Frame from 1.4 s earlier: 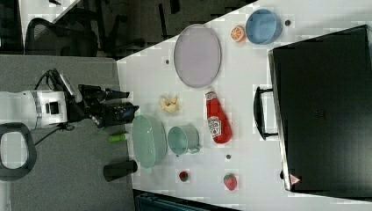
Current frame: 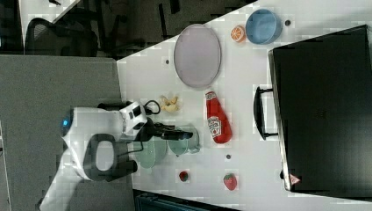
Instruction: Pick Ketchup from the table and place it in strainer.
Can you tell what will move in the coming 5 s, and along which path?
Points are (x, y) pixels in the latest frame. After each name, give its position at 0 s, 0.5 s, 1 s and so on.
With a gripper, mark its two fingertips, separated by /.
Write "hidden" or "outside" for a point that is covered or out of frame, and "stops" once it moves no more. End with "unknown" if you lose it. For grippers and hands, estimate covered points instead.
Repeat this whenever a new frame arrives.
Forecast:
red ketchup bottle: (217, 118) (217, 118) (217, 118) (217, 118) (215, 117) (193, 115) (153, 114) (137, 120) (139, 131) (141, 141) (146, 142)
robot gripper: (192, 135)/(188, 136) (207, 128)/(202, 130) (221, 123)/(215, 124) (225, 124)/(219, 125) (223, 122)/(216, 123) (200, 121)/(194, 122) (159, 122)/(154, 123) (144, 128)/(139, 130) (145, 139)/(141, 140) (146, 150)/(143, 151) (129, 143)/(133, 149)

